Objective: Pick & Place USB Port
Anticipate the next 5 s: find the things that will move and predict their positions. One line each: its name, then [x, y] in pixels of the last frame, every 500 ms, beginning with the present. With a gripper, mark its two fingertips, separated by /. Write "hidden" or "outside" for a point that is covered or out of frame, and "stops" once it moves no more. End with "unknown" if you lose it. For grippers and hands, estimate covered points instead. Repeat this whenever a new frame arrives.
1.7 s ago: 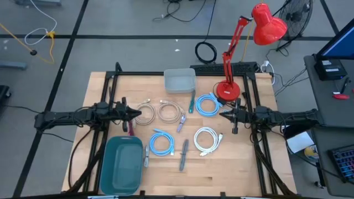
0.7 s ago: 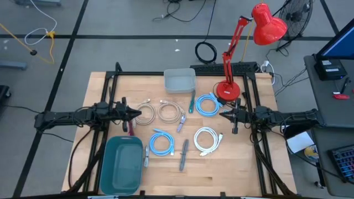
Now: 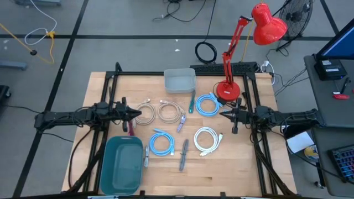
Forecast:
robot's left gripper: [142, 113]/[142, 114] [142, 113]/[142, 114] [118, 81]/[117, 82] [108, 93]/[107, 94] [144, 98]/[144, 99] [146, 99]/[146, 100] [146, 99]/[146, 100] [146, 98]/[146, 99] [148, 99]/[148, 100] [149, 102]/[149, 103] [148, 102]/[149, 103]
robot's right gripper: [219, 116]/[219, 116] [226, 102]/[226, 102] [235, 90]/[235, 90] [235, 90]/[235, 90] [243, 84]/[243, 83] [230, 82]/[230, 78] [203, 94]/[204, 90] [205, 105]/[207, 100] [211, 117]/[212, 112] [225, 119]/[227, 115] [230, 123]/[232, 119]

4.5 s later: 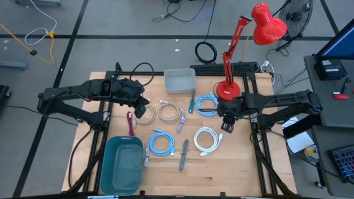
light blue toothbrush: hidden hidden hidden hidden hidden [220, 109] [206, 109] [195, 111] [185, 90] [186, 68] hidden
robot's right gripper: [225, 119]/[227, 115] [230, 123]/[232, 119] [232, 115]/[235, 111] [234, 116]/[237, 114] [234, 117]/[234, 117] [225, 118]/[226, 118] [201, 110]/[202, 109] [194, 113]/[194, 113] [184, 91]/[184, 91] [185, 72]/[185, 72] [187, 80]/[187, 80]

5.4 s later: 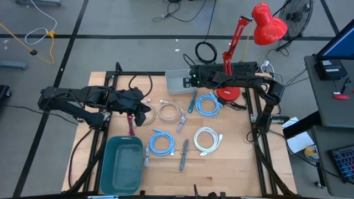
robot's left gripper: [150, 108]/[151, 109] [150, 108]/[151, 109] [150, 108]/[151, 109] [150, 108]/[151, 109] [151, 107]/[151, 109] [151, 110]/[151, 111] [150, 107]/[151, 108] [144, 106]/[145, 107] [142, 100]/[143, 100] [136, 105]/[143, 109] [136, 105]/[144, 109]
robot's right gripper: [191, 80]/[192, 80] [191, 80]/[192, 80] [189, 78]/[192, 78] [173, 70]/[175, 69] [170, 94]/[170, 92] [172, 123]/[170, 120] [176, 131]/[175, 127] [184, 126]/[184, 123] [195, 119]/[194, 115] [198, 121]/[197, 117] [199, 126]/[198, 122]

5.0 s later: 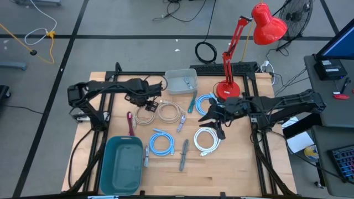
coiled beige USB cable: [144, 113] [144, 113] [144, 113] [144, 113] [144, 113] [144, 113] [146, 111] [145, 112] [138, 149] [130, 162] [127, 160]
robot's left gripper: [136, 105]/[144, 109] [131, 111]/[139, 113] [132, 108]/[140, 110] [133, 107]/[141, 109] [131, 110]/[139, 112] [136, 110]/[138, 111] [138, 108]/[139, 108] [135, 107]/[136, 108] [124, 145]/[125, 145] [113, 161]/[114, 161] [114, 157]/[115, 157]

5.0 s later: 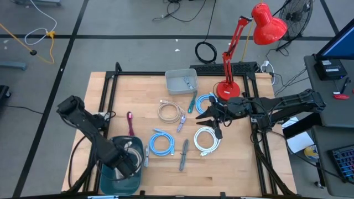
robot's left gripper: [114, 157]/[115, 157] [115, 153]/[117, 154] [111, 148]/[119, 151] [128, 119]/[136, 121] [145, 101]/[152, 105] [156, 105]/[162, 110] [157, 108]/[162, 115] [157, 110]/[161, 117] stops
robot's right gripper: [196, 123]/[196, 119] [196, 123]/[196, 119] [196, 123]/[196, 119] [196, 123]/[196, 120] [197, 124]/[196, 120] [199, 107]/[201, 105] [193, 98]/[195, 97] [188, 100]/[190, 99] [190, 97]/[193, 96] [176, 91]/[177, 89] [194, 99]/[196, 97]

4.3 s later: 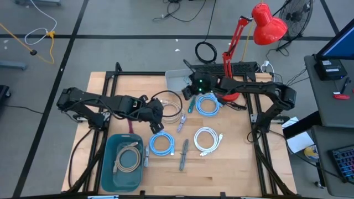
robot's right gripper: [181, 89]/[183, 88] [190, 99]/[191, 96] [191, 101]/[195, 99] [190, 106]/[194, 104] [189, 102]/[193, 100] [189, 104]/[193, 103] [189, 105]/[194, 103] [191, 103]/[192, 103] [189, 114]/[190, 113] [192, 102]/[192, 98] [190, 105]/[191, 99]

